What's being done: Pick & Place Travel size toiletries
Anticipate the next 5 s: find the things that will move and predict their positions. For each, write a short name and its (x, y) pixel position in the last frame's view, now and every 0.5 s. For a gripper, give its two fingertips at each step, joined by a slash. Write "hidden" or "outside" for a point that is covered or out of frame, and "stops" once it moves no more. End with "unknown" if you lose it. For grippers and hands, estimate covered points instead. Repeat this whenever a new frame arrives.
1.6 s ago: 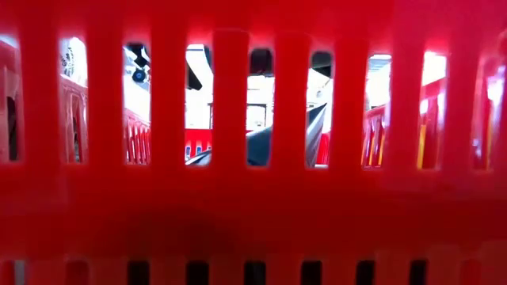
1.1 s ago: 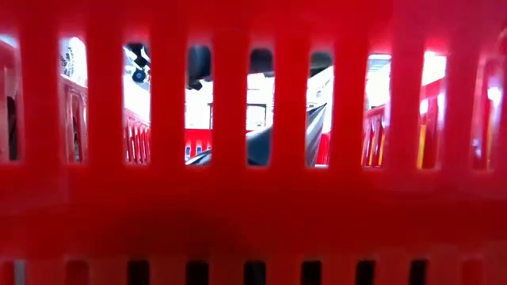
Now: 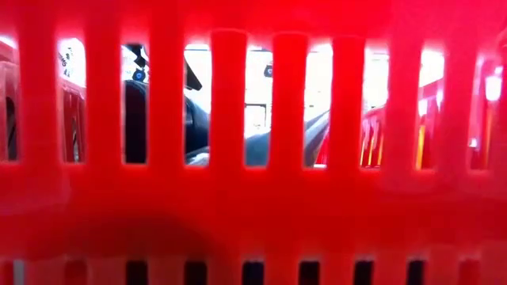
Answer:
left gripper: (199, 88)/(184, 88) (199, 88)/(184, 88) (200, 88)/(184, 88) (201, 87)/(185, 88) (202, 86)/(186, 88) (203, 85)/(188, 88) (205, 94)/(189, 95) (206, 102)/(190, 102) (210, 114)/(191, 114) (217, 131)/(194, 131) (216, 145)/(194, 145)

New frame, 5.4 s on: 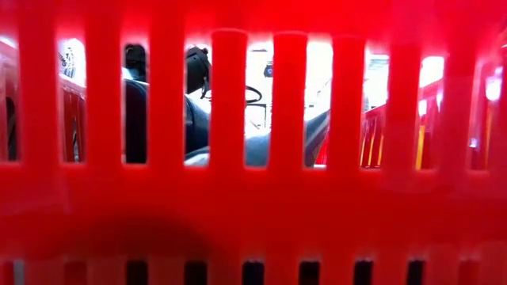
left gripper: (214, 154)/(194, 154) (210, 154)/(198, 154) (211, 146)/(199, 146) (217, 118)/(205, 119) (225, 86)/(215, 88) (235, 66)/(224, 69) (244, 60)/(231, 66) (253, 54)/(238, 63) (258, 52)/(242, 61) stops

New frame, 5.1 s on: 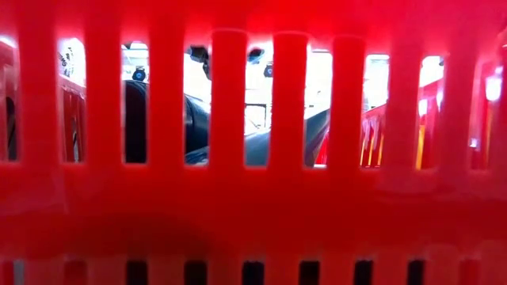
left gripper: (261, 52)/(244, 61) (251, 52)/(238, 61) (242, 46)/(229, 55) (238, 44)/(223, 51) (238, 50)/(222, 58) (238, 53)/(222, 61) (238, 54)/(222, 62) (238, 55)/(222, 63) (238, 55)/(222, 63) stops

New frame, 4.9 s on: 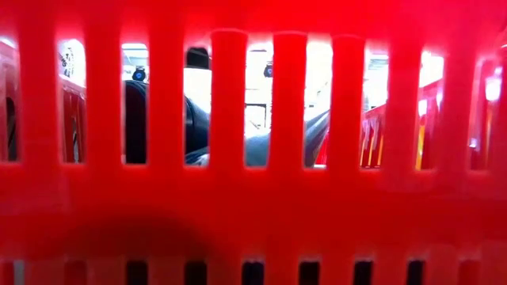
left gripper: (238, 59)/(222, 67) (238, 59)/(222, 67) (238, 60)/(222, 67) (238, 60)/(222, 68) (238, 61)/(222, 68) (238, 62)/(222, 70) (238, 62)/(222, 70) (238, 64)/(222, 72) (239, 70)/(224, 78) (248, 88)/(239, 98) (256, 106)/(253, 116)

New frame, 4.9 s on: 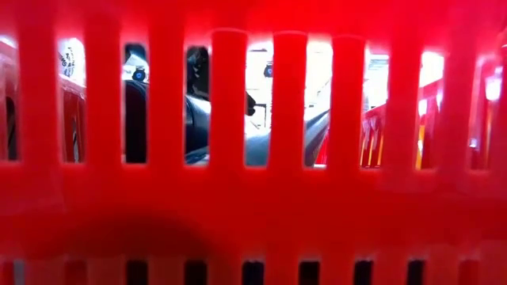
left gripper: (254, 103)/(251, 114) (263, 123)/(247, 129) (273, 133)/(253, 141) (278, 141)/(261, 147) (281, 150)/(268, 152) (276, 150)/(263, 151) (260, 149)/(246, 150) (247, 148)/(231, 149) (242, 143)/(224, 145) (236, 139)/(218, 141) (236, 139)/(218, 142)

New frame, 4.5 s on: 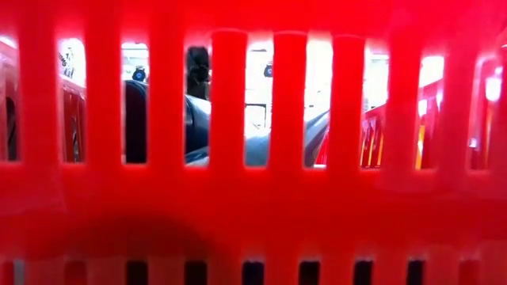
left gripper: (236, 139)/(218, 141) (236, 139)/(218, 142) (236, 140)/(218, 142) (235, 145)/(219, 146) (233, 155)/(221, 155) (232, 157)/(222, 157) (233, 154)/(222, 154) (235, 141)/(225, 142) (238, 129)/(228, 130) (253, 95)/(244, 93) (273, 57)/(265, 48)

